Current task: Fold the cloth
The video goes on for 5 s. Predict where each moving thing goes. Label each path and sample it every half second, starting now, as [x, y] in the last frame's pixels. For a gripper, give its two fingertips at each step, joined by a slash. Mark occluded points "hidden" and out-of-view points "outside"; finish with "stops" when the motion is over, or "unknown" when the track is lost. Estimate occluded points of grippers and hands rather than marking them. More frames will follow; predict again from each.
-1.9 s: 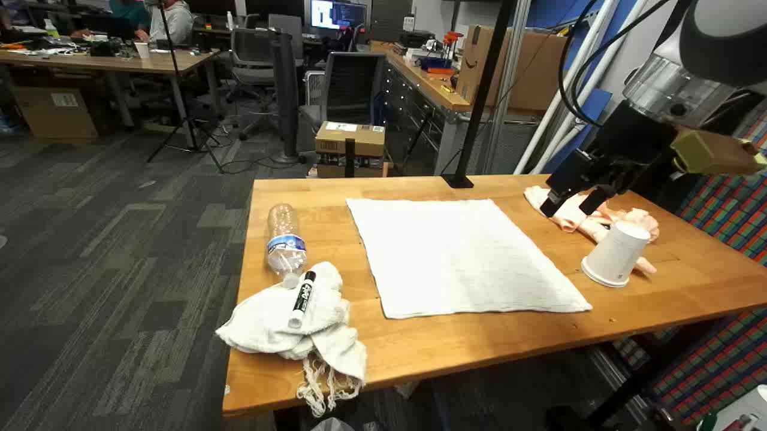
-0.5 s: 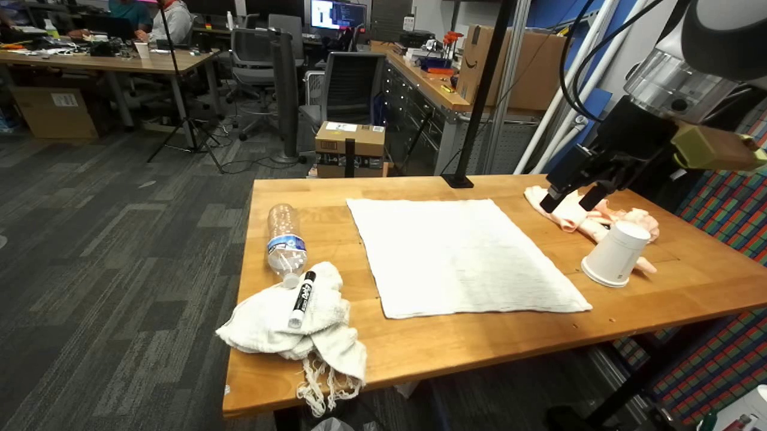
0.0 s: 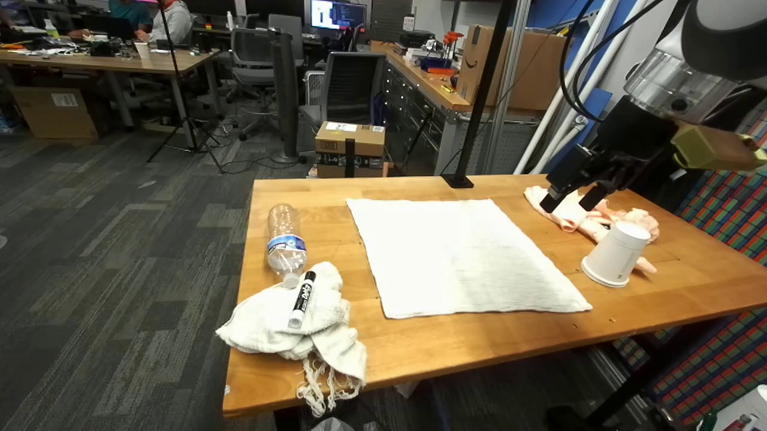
gripper: [583, 207]/[547, 210] [583, 207]/[547, 210] [583, 209]/[547, 212] [588, 218]/[553, 224] [599, 235]/[566, 247] [589, 253]/[557, 265] [590, 267]/[557, 277] [590, 284]/[557, 291] [586, 293]/[554, 300] [581, 295]/[554, 301] [569, 296]/[561, 298]

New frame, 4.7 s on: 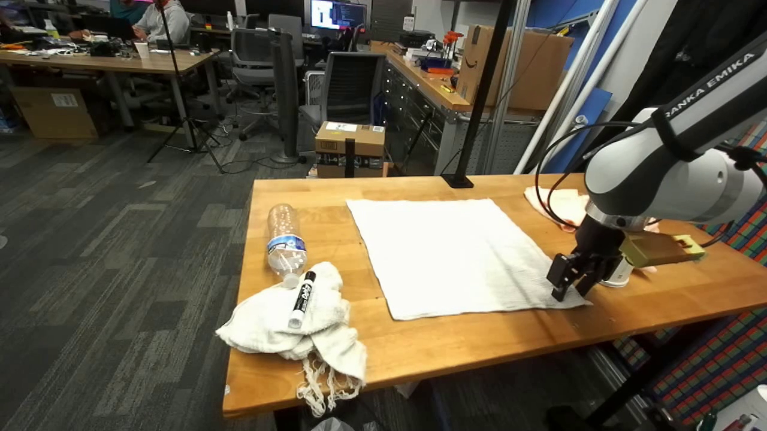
white square cloth: [454, 256] [456, 257] [459, 258] [454, 258] [447, 258] [441, 257] [433, 256] [425, 251] [420, 247] [415, 243] [412, 239]
gripper: [578, 295]/[556, 300] [567, 297]/[563, 298] [571, 298]/[567, 300] [558, 291]/[554, 292] [524, 267]/[520, 269] [486, 252]/[481, 253] [451, 240]/[446, 240] [423, 224]/[418, 224] [407, 220]/[402, 220] [387, 209]/[382, 208] [376, 202]/[372, 202]

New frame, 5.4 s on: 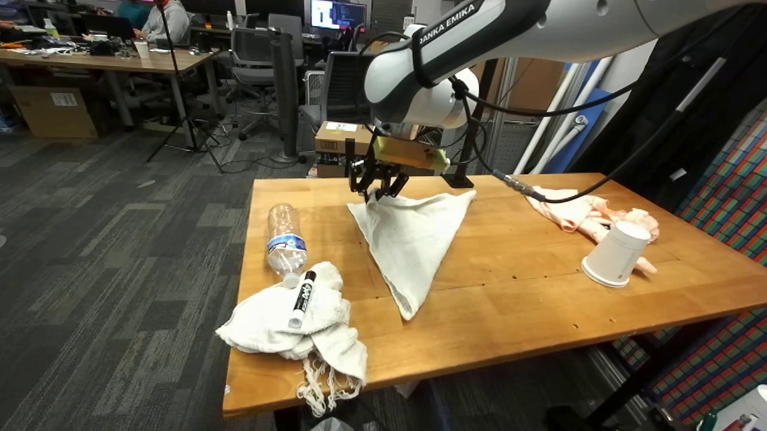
white square cloth: [410, 238] [404, 237] [399, 235] stops
gripper: [371, 206]/[366, 206] [359, 206]/[354, 205] [356, 210]/[351, 210] [361, 213]/[348, 213] [369, 201]/[338, 199] [375, 188]/[341, 185] [400, 183]/[366, 180] [440, 181]/[405, 181] [469, 179]/[434, 180] [472, 174]/[437, 174] [468, 161]/[434, 160]

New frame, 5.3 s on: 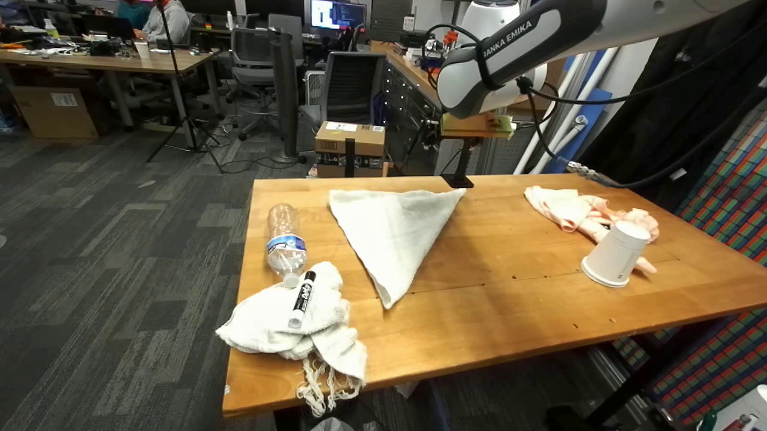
gripper: [463, 156]/[430, 156] [467, 166]/[436, 167] [472, 171]/[441, 172] [469, 181]/[438, 182] [471, 193]/[441, 194] [462, 194]/[441, 195] [449, 195]/[446, 195] [446, 189]/[444, 189] [438, 175]/[436, 175] [429, 165]/[427, 165] [420, 173]/[417, 173]

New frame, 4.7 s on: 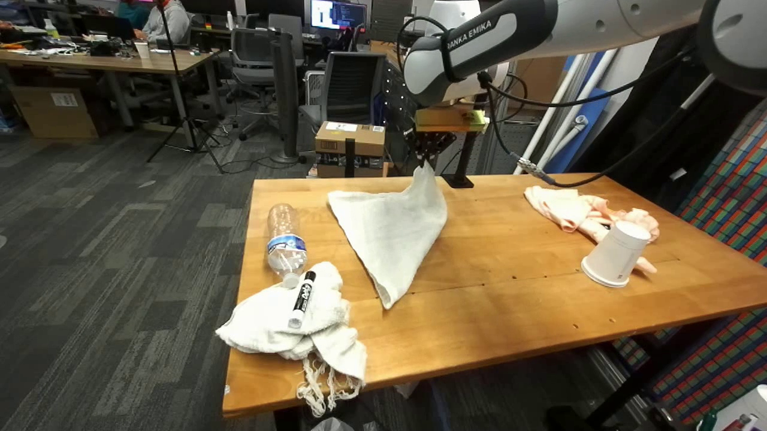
white square cloth: [393, 229] [392, 231] [391, 231] [391, 230] [389, 232] [385, 238] [383, 249] [382, 258] [379, 266] [377, 271] [377, 273]
gripper: [426, 165]/[424, 165] [418, 177]/[415, 177] [418, 181]/[415, 181] [416, 176]/[414, 176] [411, 180]/[408, 180] [406, 204]/[402, 205] [397, 242]/[394, 243] [391, 278]/[388, 279] [391, 282]/[388, 283] [385, 286]/[381, 287] [377, 302]/[373, 303]

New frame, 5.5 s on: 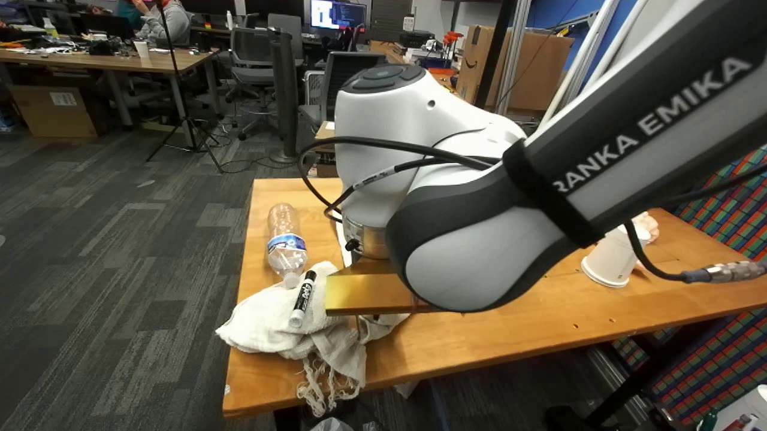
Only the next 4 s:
gripper: [381, 313]/[376, 313] [394, 316]/[361, 315] [402, 310]/[348, 304] [396, 302]/[341, 296] [396, 296]/[338, 288] [413, 307]/[353, 290] [445, 301]/[384, 293] stops

